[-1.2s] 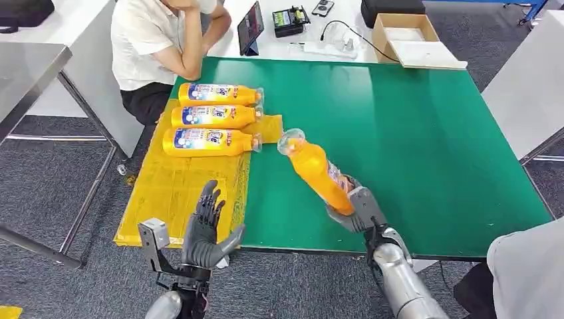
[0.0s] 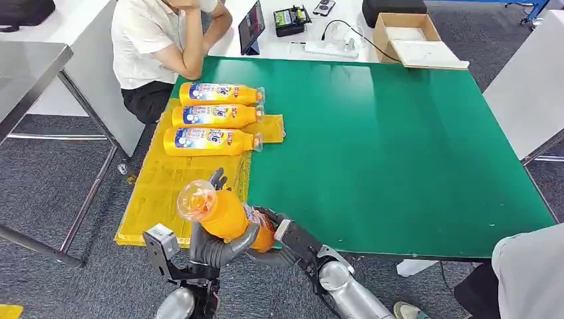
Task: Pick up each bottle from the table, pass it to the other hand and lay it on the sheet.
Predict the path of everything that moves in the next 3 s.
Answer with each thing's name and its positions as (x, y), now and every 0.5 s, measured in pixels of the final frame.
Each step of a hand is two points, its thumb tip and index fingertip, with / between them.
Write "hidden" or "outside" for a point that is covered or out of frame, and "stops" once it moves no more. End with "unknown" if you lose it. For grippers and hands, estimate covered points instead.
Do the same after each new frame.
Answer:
orange bottle: (231, 219) (237, 213) (246, 215) (209, 205) (183, 193) (205, 186) (222, 196)
left robot hand: (256, 226)/(217, 172) (259, 224)/(230, 182) (265, 228)/(238, 191) (225, 211)/(197, 182) (201, 199)/(168, 172) (214, 204)/(212, 163) (231, 211)/(239, 178)
right robot hand: (246, 250)/(255, 209) (247, 246)/(261, 206) (252, 253)/(267, 215) (271, 239)/(279, 192) (297, 235)/(298, 181) (311, 235)/(305, 174) (307, 233)/(300, 173)
human hand on the right: outside outside outside (545, 167)/(526, 180) (521, 140)/(505, 153) (519, 113)/(506, 122) (528, 105)/(515, 121)

